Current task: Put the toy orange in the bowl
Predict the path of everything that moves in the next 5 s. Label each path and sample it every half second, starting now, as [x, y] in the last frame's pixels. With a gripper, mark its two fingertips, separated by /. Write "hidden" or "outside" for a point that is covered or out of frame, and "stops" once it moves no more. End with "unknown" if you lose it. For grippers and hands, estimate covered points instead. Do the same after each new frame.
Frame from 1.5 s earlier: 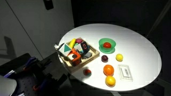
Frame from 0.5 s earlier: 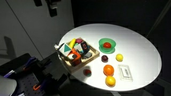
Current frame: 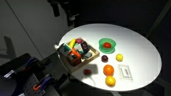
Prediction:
gripper: [70, 27]/[58, 18] [86, 36]/[75, 28] [95, 46]/[84, 36] [96, 47]/[86, 37] [95, 52]/[85, 41] [97, 53]/[88, 43] [105, 52]/[96, 43] [111, 54]/[102, 45] [114, 54]/[104, 46] [114, 54]/[105, 46] [113, 54]/[104, 47]

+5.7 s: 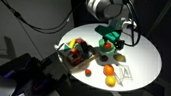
green bowl: [107, 46] [107, 46] [107, 46] [107, 46] [107, 46] [107, 46] [107, 46] [107, 47] [106, 48] [106, 48] [106, 49]
red toy tomato: [107, 46] [107, 46] [107, 46] [107, 46] [107, 46] [107, 46] [107, 46] [107, 47] [107, 48] [107, 49] [107, 50]
gripper: [115, 52]/[106, 45] [115, 51]/[106, 45] [115, 51]/[107, 45] [115, 52]/[107, 46] [115, 53]/[107, 47] [116, 54]/[107, 48] [116, 55]/[107, 49] [116, 57]/[108, 50] [116, 58]/[107, 51] [114, 60]/[106, 53] [114, 60]/[105, 53]

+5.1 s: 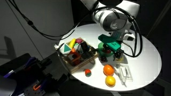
gripper: [114, 60]/[105, 53] [112, 61]/[104, 53] [111, 61]/[102, 53] [114, 65]/[104, 57] [116, 66]/[105, 58] [115, 67]/[104, 59] [116, 69]/[105, 61] [117, 72]/[105, 64] [116, 74]/[105, 66] [114, 75]/[104, 68] [113, 74]/[104, 68]

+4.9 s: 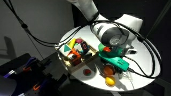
toy orange: [109, 70] [109, 68] [110, 62] [110, 55] [109, 49] [107, 46] [105, 44] [105, 46] stops
green bowl: [107, 50] [107, 50] [107, 50] [107, 50] [107, 50] [107, 50] [109, 50] [110, 51] stops
red toy tomato: [107, 50] [107, 50] hidden [107, 50] [107, 50] [107, 50] [109, 51] [111, 51] stops
gripper: [114, 74]/[104, 68] [114, 72]/[105, 66] [115, 66]/[105, 61] [115, 59]/[106, 54] [113, 51]/[104, 48] [111, 45]/[102, 43] [109, 47]/[101, 45] [110, 48]/[100, 45] [111, 46]/[100, 43] [109, 46]/[99, 42] [104, 48]/[94, 43]

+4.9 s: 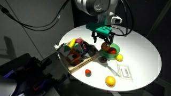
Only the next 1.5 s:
gripper: [105, 48]/[95, 43] [98, 46]/[88, 41] [92, 42]/[82, 37] [89, 39]/[79, 34]

